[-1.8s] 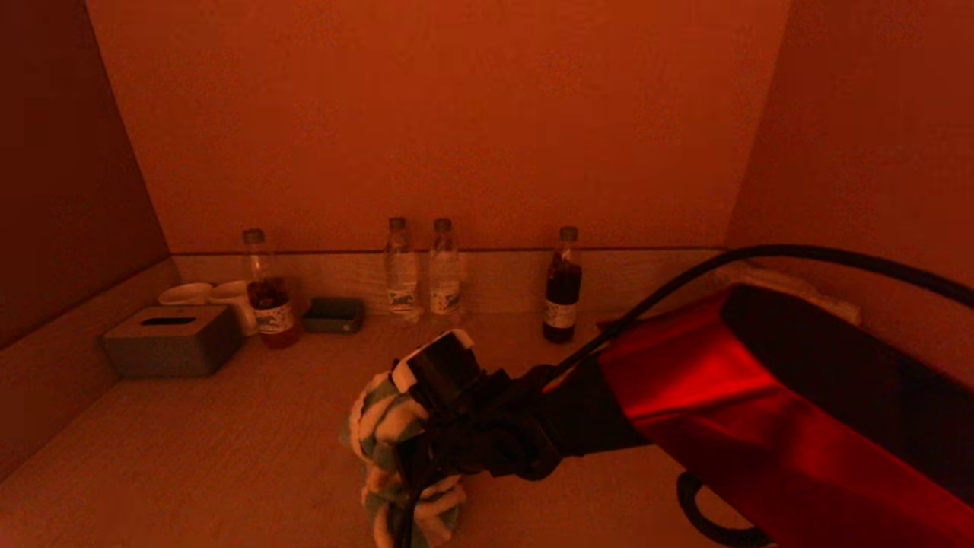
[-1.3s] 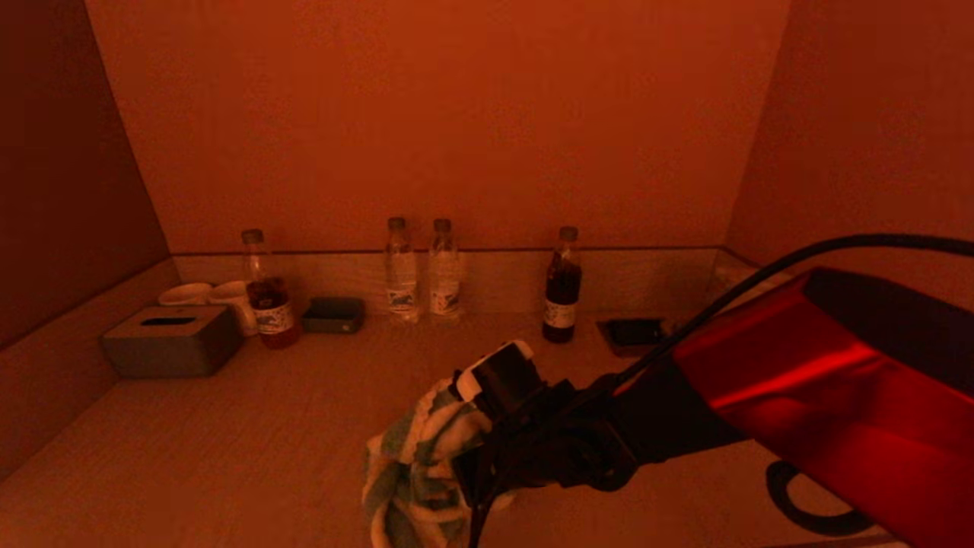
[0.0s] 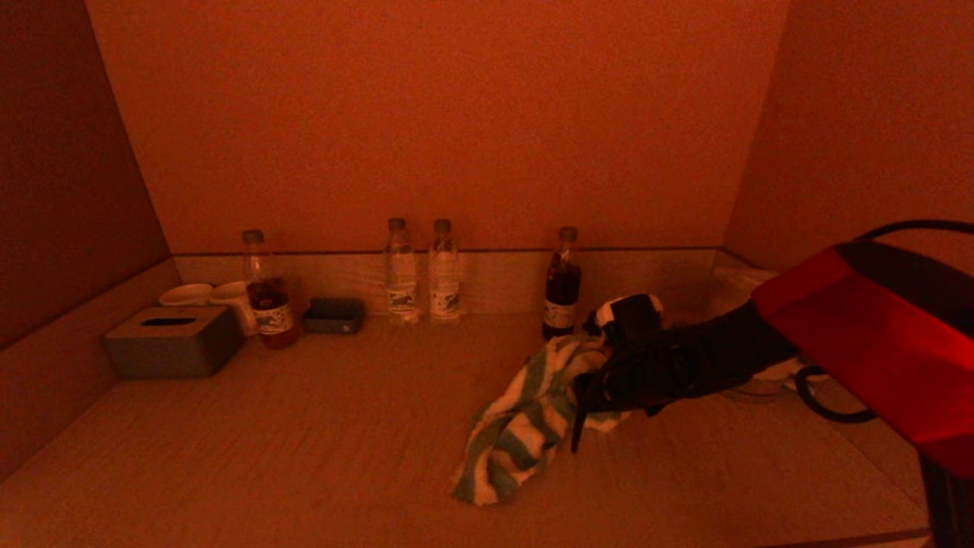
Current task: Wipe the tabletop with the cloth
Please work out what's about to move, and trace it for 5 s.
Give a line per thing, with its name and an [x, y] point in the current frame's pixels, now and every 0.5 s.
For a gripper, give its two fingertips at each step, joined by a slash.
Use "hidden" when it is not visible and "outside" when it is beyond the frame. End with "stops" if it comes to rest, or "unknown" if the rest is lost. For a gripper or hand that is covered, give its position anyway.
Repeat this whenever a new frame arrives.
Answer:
striped cloth: [537, 413] [538, 397] [522, 390] [511, 388] [499, 386] [483, 385] [456, 393] [428, 412] [422, 448] [444, 478] [502, 457]
robot's right gripper: [584, 395]/[588, 395] [578, 381]/[582, 381] [545, 369]/[549, 369] [530, 364]/[534, 363] [512, 362]/[516, 362] [483, 361]/[487, 360] [448, 377]/[453, 375] [413, 397]/[418, 395] [424, 419]/[429, 416] [483, 478]/[489, 474] [548, 441]/[553, 439]

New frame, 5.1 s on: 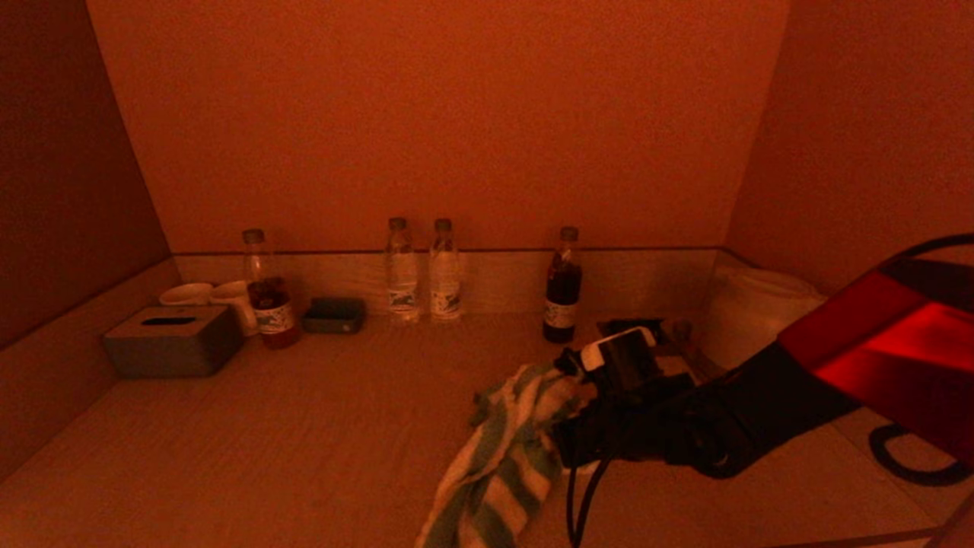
striped cloth: [510, 454] [541, 424] [535, 401] [515, 393] [460, 412] [454, 420] [491, 415] [527, 410] [655, 363] [780, 338] [867, 336]
robot's right gripper: [558, 430]/[563, 428] [585, 391]/[590, 391] [563, 369]/[568, 368] [529, 366]/[533, 364] [454, 383]/[459, 381] [422, 419]/[427, 416] [458, 442]/[464, 439] [561, 395]/[568, 393] [698, 339]/[705, 339] [813, 323]/[823, 325] outside

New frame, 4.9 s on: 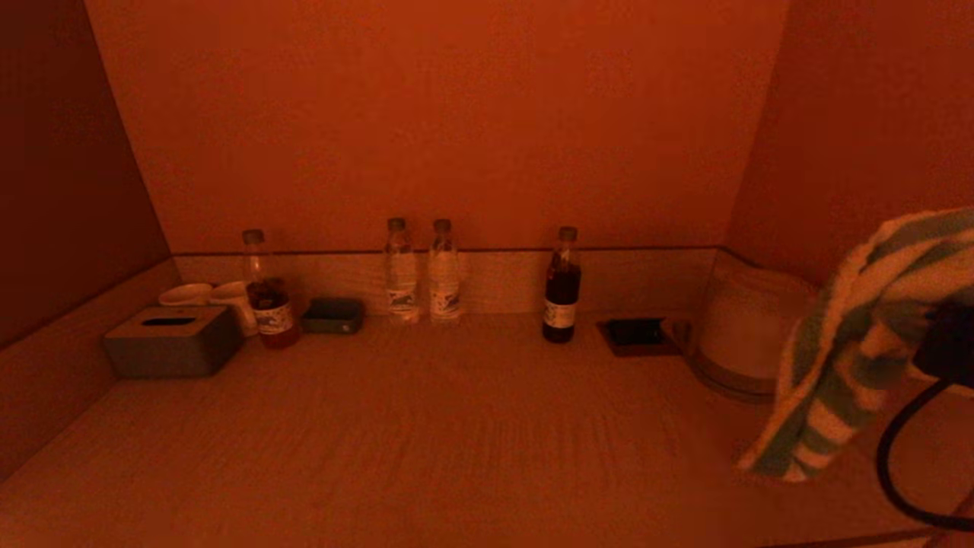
striped cloth: [871, 332] [858, 348] [845, 364] [830, 383] [809, 407] [795, 425] [796, 430] [800, 435] [811, 440] [818, 448] [821, 449]
robot's right gripper: [945, 310]/[957, 314] outside [945, 328]/[956, 331] [856, 363]/[865, 365] [838, 396]/[847, 397] [826, 410]/[835, 412] [801, 411]/[843, 419] [778, 418]/[857, 432] [778, 384]/[879, 399] [798, 357]/[920, 370] [838, 342]/outside

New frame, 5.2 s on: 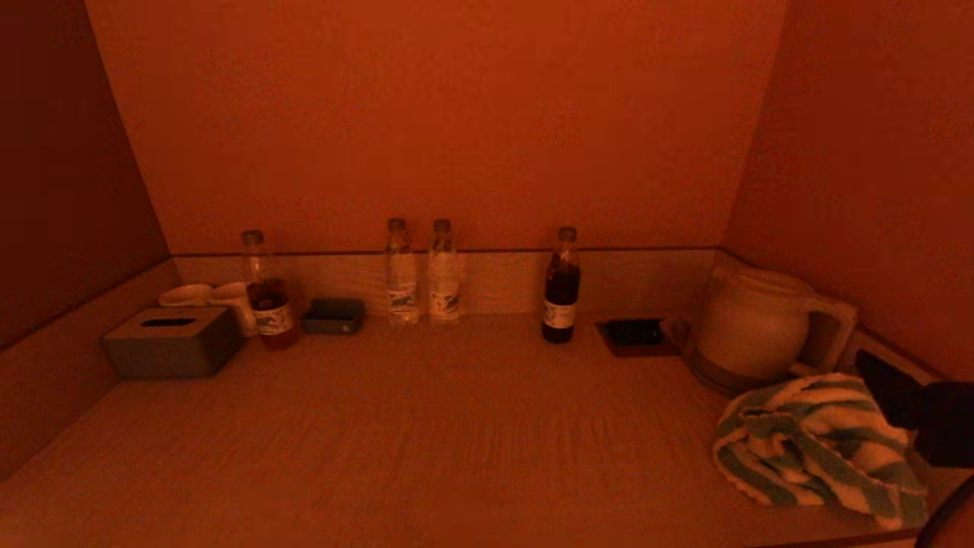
robot's right gripper: [846, 347]/outside [941, 380]/outside outside outside outside outside outside outside outside outside outside

